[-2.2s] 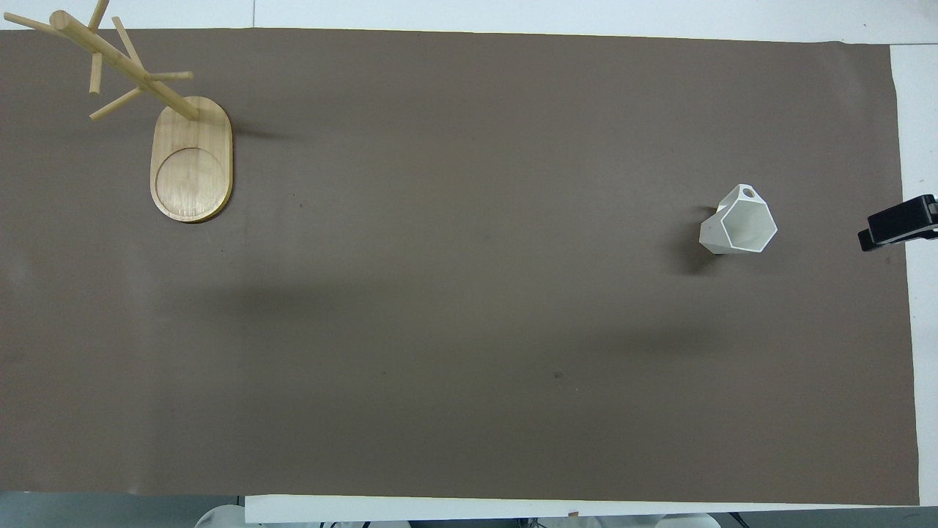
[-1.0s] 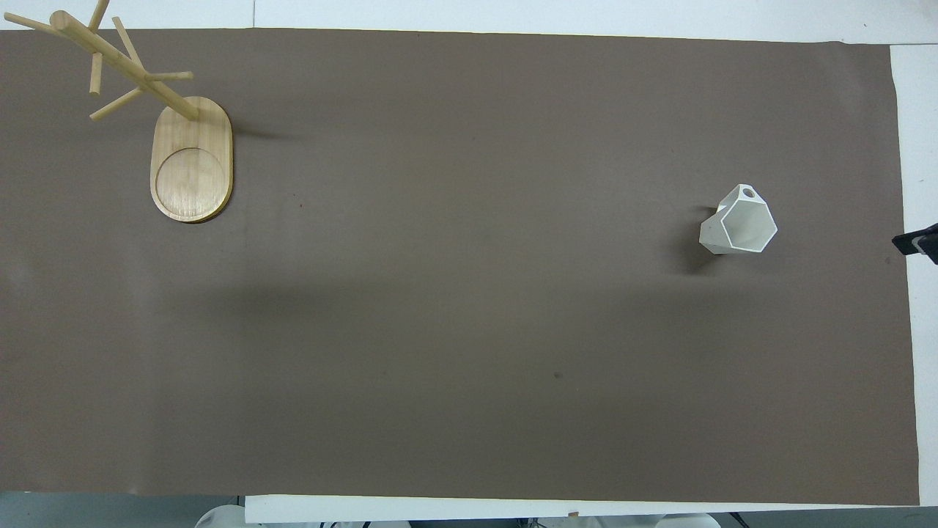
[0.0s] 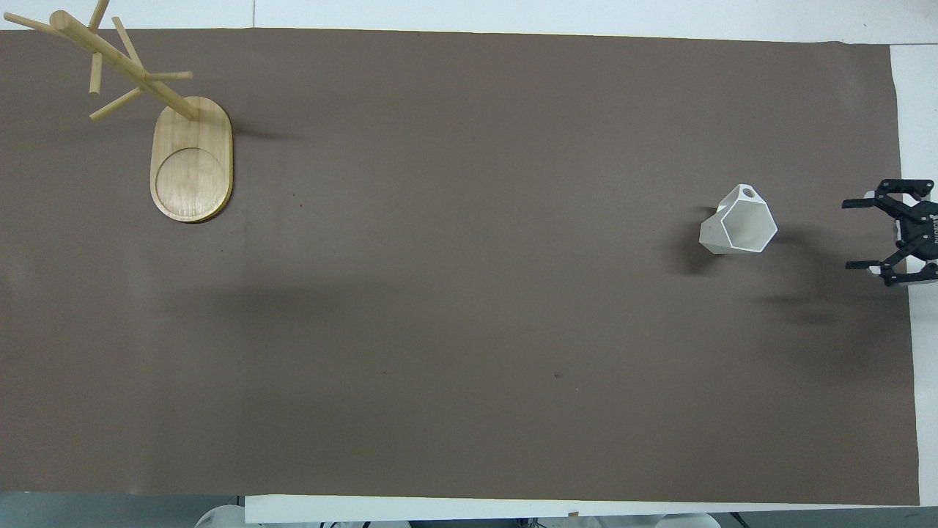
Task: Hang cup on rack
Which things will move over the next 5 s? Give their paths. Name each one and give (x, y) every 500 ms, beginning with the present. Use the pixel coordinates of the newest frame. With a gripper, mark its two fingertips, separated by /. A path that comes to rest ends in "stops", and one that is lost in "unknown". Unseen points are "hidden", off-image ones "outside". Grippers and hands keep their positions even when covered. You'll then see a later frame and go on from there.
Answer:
white hexagonal cup: (739, 221) (739, 221) (739, 221) (738, 221) (736, 221) (736, 221) (731, 222) (710, 214) (612, 173) (445, 162) (334, 214)
robot's left gripper: outside outside outside outside outside outside outside outside outside (93, 181)/(11, 182) (197, 160)/(120, 161)
robot's right gripper: (842, 206)/(846, 262) (783, 211)/(786, 264) (753, 215)/(756, 267) (736, 214)/(737, 265) (736, 212)/(736, 263) (728, 201)/(727, 253) (712, 208)/(712, 260) (694, 213)/(695, 254) (589, 155)/(585, 197) (417, 148)/(403, 189) (328, 202)/(317, 248)

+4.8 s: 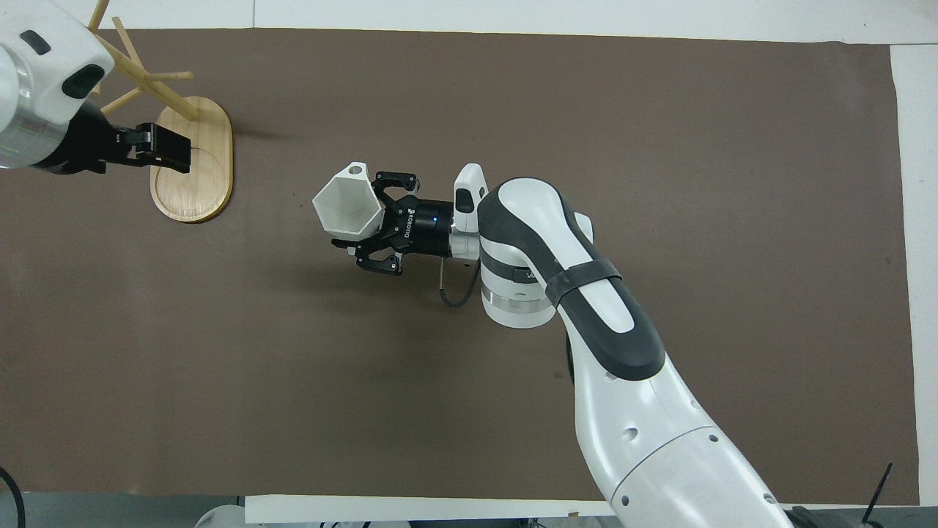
white hexagonal cup: (349, 204) (318, 226) (320, 227) (321, 229) (324, 229) (325, 224) (321, 209) (295, 164) (256, 133) (240, 116) (227, 106)
robot's left gripper: (177, 162)/(98, 163) (234, 161)/(161, 163) (289, 209)/(222, 206) (302, 221)/(245, 218) (300, 225)/(277, 225) (299, 226)/(289, 226) (296, 217)/(288, 218) (272, 179)/(265, 181) (230, 150)/(225, 152) (210, 132)/(205, 135) (203, 123)/(198, 126)
robot's right gripper: (344, 194)/(333, 239) (309, 218)/(298, 264) (319, 214)/(306, 260) (320, 214)/(307, 259) (320, 215)/(307, 260) (324, 212)/(309, 259) (347, 194)/(326, 247) (473, 153)/(462, 208) (608, 159)/(609, 215) (736, 175)/(744, 235) (833, 209)/(821, 270)

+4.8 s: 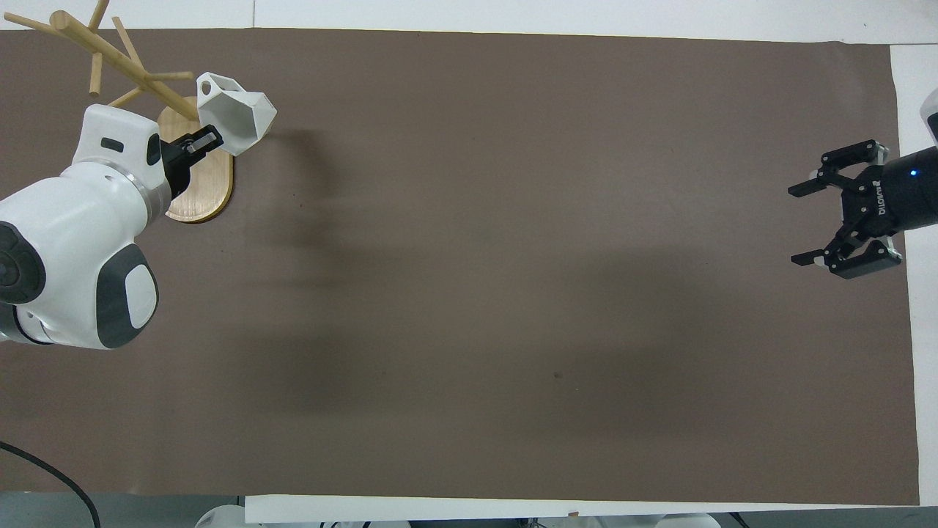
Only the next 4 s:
white hexagonal cup: (234, 113) (218, 98) (208, 99) (198, 100) (191, 102) stops
robot's left gripper: (212, 131)/(207, 134) (195, 116)/(191, 119) (184, 115)/(179, 118) (175, 117)/(170, 120) (166, 117)/(160, 121) (166, 112)/(156, 119) (166, 134)/(147, 146) (129, 208)/(64, 235) (43, 230)/outside
robot's right gripper: (790, 195)/(793, 257) (874, 218)/(840, 271) (920, 234)/(851, 253) (937, 259)/(860, 251) stops

